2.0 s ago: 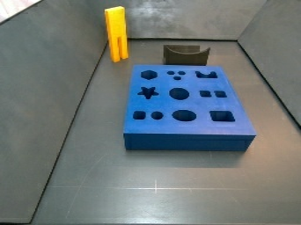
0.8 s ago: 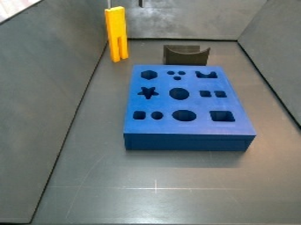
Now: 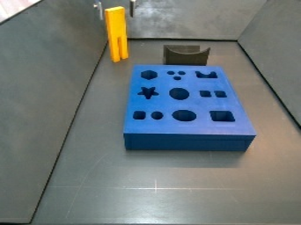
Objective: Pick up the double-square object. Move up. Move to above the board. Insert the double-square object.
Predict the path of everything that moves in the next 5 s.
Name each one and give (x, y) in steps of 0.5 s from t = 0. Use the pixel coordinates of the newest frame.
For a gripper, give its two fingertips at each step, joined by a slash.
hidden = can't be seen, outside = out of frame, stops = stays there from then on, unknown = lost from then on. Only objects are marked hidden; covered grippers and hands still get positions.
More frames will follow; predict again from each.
yellow double-square peg: (117, 34) (115, 35) (115, 34) (116, 33) (116, 26) (112, 19) (101, 11) (97, 6) (99, 4) (111, 6) (130, 9)
gripper: (132, 18)/(104, 20) (118, 22)/(107, 23) (118, 21)/(107, 23) (119, 19)/(108, 20) (119, 12)/(108, 13) outside/(104, 1) outside outside outside outside outside

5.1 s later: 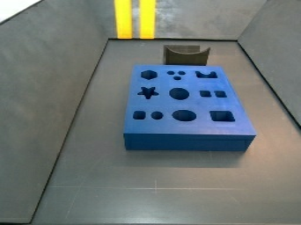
yellow double-square peg: (135, 9) (144, 9) (152, 8) (160, 7) (171, 9) (182, 14) (191, 21) (200, 26) (208, 30) (216, 33) (224, 36)
gripper: outside outside outside outside outside outside outside outside/(190, 1) outside/(201, 1) (229, 10)/(208, 11) (238, 16)/(216, 17)

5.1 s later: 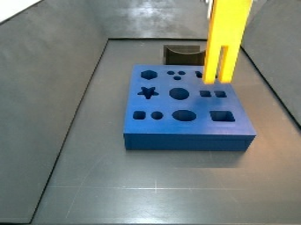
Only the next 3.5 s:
yellow double-square peg: (225, 37) (230, 44) (225, 50) (223, 55) (222, 54) (221, 56) (219, 61) (214, 78)
gripper: (238, 19)/(216, 20) (240, 27)/(219, 28) (236, 36)/(215, 36) (234, 38)/(214, 39) (234, 37)/(214, 38) (232, 35)/(213, 35) (230, 45)/(211, 46) (226, 64)/(207, 64)

